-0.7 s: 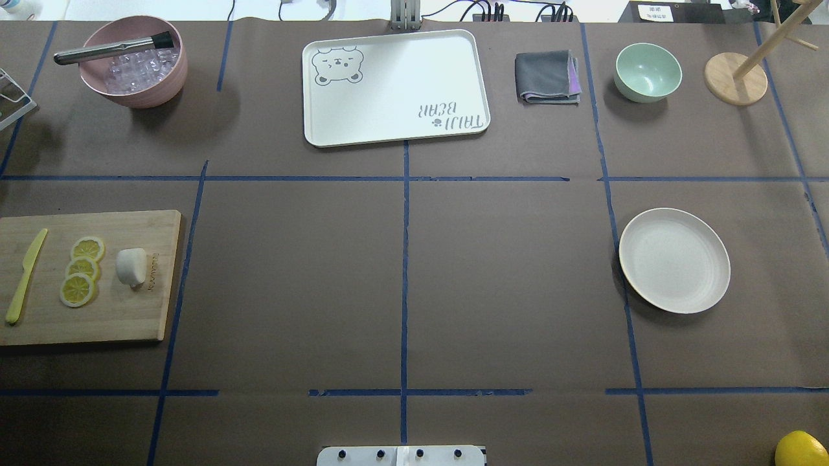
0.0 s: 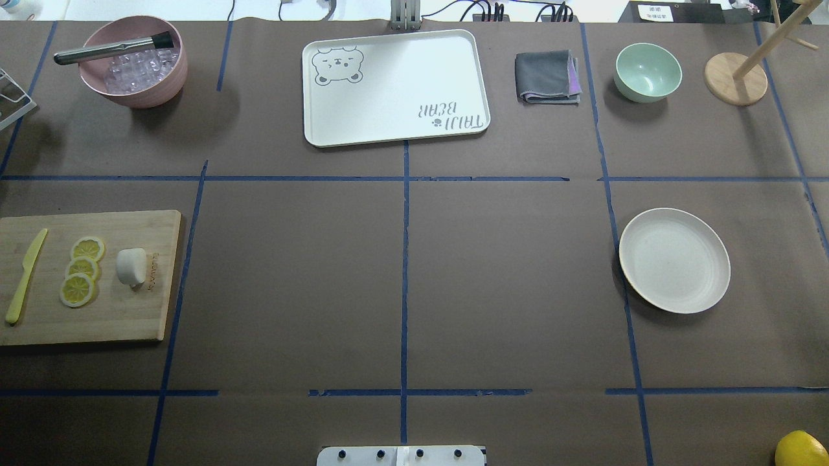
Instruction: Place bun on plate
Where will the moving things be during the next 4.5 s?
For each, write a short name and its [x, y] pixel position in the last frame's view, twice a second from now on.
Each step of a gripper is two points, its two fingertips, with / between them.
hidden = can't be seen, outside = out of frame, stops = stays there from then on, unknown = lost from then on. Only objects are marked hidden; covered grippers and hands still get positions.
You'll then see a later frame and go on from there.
round white plate: [674, 260] [674, 260] [674, 260] [674, 260] [670, 264] [624, 248] [526, 228] [427, 246] [405, 267] [405, 269]
robot's right gripper: outside [789, 198]/outside [715, 239]/[757, 239] [701, 261]/[739, 261] [710, 265]/[720, 265] [686, 248]/[688, 248] [572, 216]/[574, 216] [472, 246]/[474, 247] [456, 270]/[458, 270] [476, 226]/[507, 229]

